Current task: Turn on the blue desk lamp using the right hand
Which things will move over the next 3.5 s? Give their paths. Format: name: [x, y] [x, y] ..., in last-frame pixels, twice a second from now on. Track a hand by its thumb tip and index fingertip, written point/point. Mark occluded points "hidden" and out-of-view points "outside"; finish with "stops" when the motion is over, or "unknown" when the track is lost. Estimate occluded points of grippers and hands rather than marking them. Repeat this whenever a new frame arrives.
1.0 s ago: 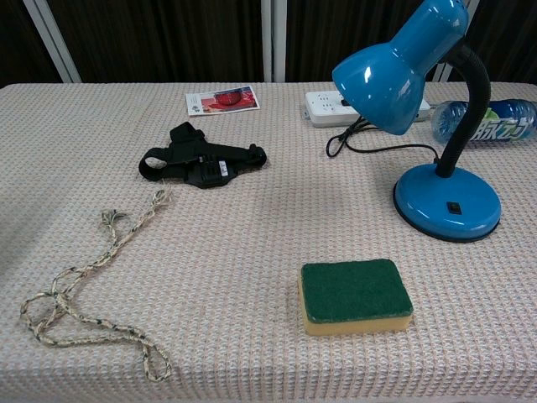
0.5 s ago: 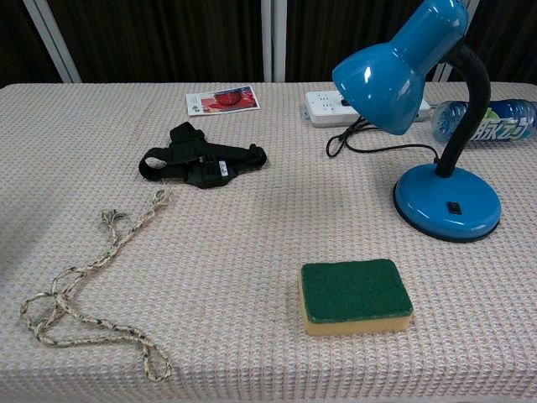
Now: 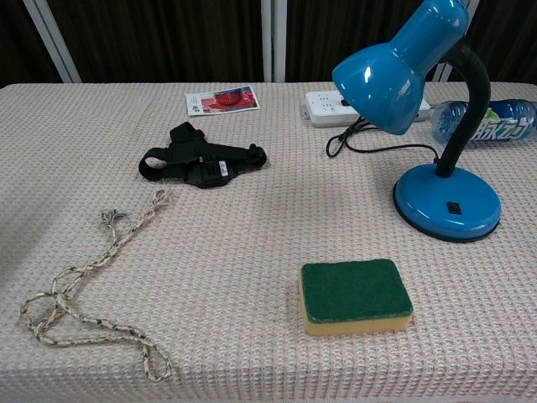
right robot hand: outside outside outside [512, 241]/[461, 187] [508, 252]/[456, 198] [506, 265]/[454, 206] [514, 254]/[464, 192] outside

